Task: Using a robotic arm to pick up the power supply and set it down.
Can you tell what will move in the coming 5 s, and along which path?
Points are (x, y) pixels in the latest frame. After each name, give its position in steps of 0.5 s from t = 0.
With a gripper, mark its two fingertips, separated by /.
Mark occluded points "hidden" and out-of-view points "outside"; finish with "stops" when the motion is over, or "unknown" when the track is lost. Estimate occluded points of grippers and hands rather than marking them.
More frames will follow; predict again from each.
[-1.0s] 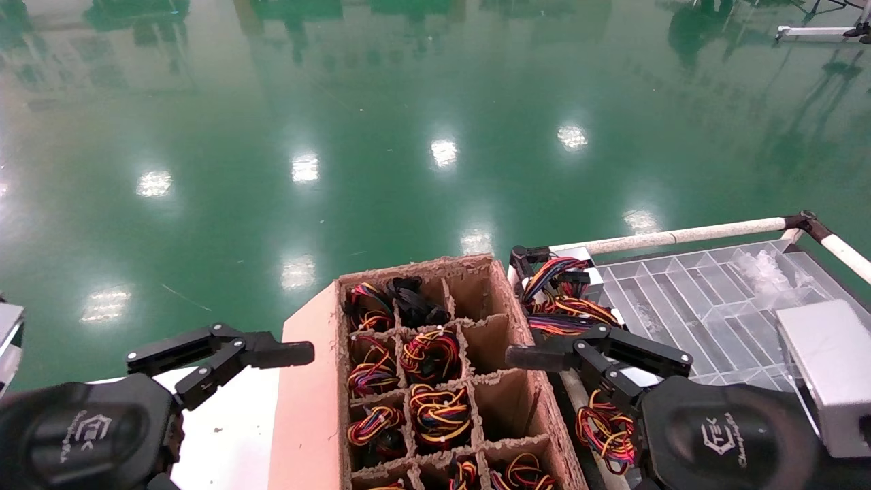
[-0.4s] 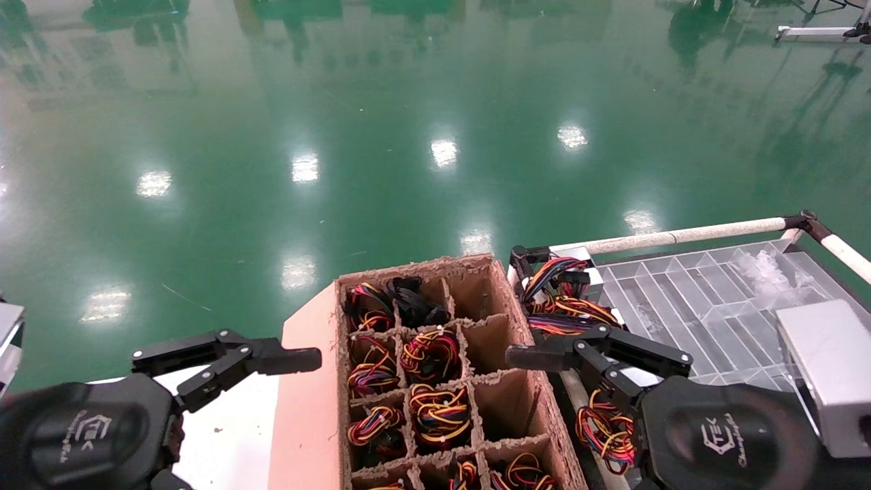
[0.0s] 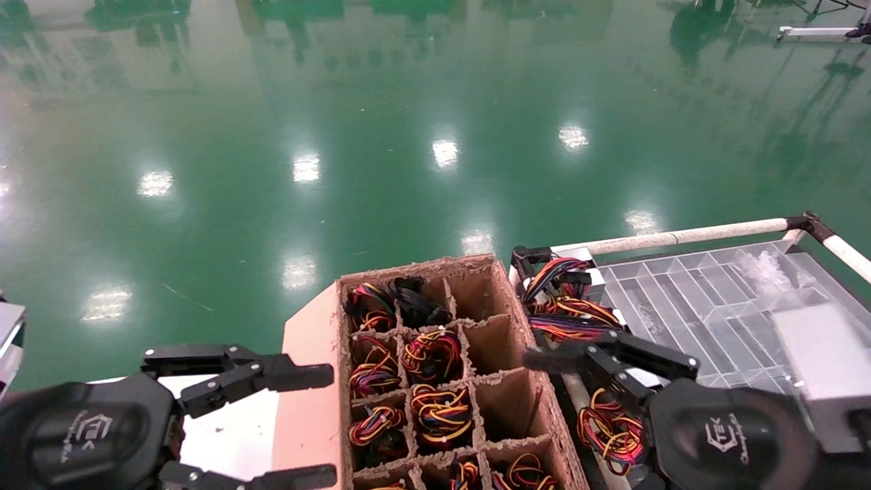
power supply with coloured cables: (523, 478) (523, 478) (523, 478) (523, 478) (523, 478) (521, 469) (521, 454) (549, 373) (696, 235) (793, 365) (753, 431)
robot's left gripper: (320, 482)/(324, 367) (334, 442)/(335, 395) (337, 423)/(337, 412) (337, 421)/(337, 413) (337, 421)/(337, 413) (336, 432)/(337, 404) (328, 465)/(330, 378) outside/(317, 357) outside/(312, 352) stops
robot's right gripper: outside/(529, 391) outside/(556, 438) outside/(533, 440) outside/(527, 458) outside/(533, 483) outside/(536, 486) (534, 425)/(534, 421) (573, 301)/(574, 296) (745, 185)/(747, 180) (851, 280)/(852, 276) (805, 387)/(805, 382)

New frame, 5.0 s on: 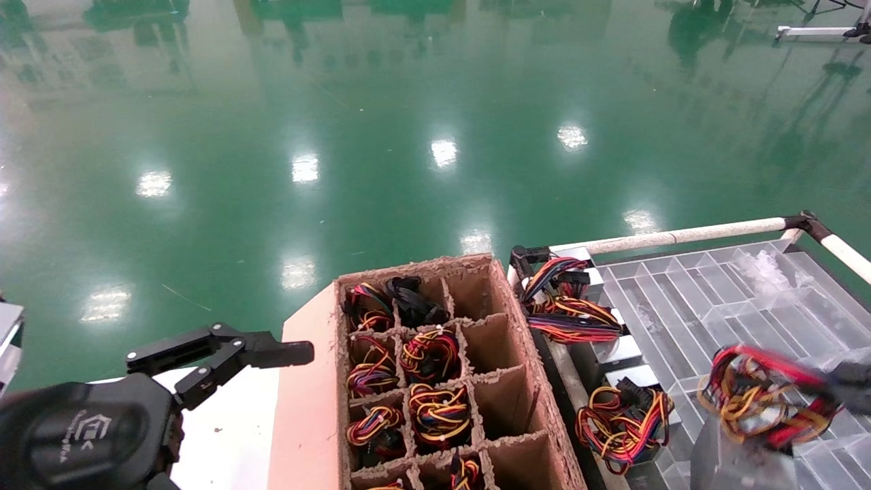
power supply with coloured cables: (757, 430) (701, 451) (678, 463) (684, 465) (690, 467) (694, 468) (686, 471) (685, 471) (685, 471) hidden hidden
robot's right gripper: (809, 382)/(810, 378) (750, 428)/(749, 423) (721, 455)/(720, 450) (716, 472)/(715, 467) (735, 479)/(734, 474) (748, 473)/(747, 467) (730, 468)/(726, 439) (694, 480)/(685, 410) outside/(622, 393) outside/(567, 388) outside/(527, 384)

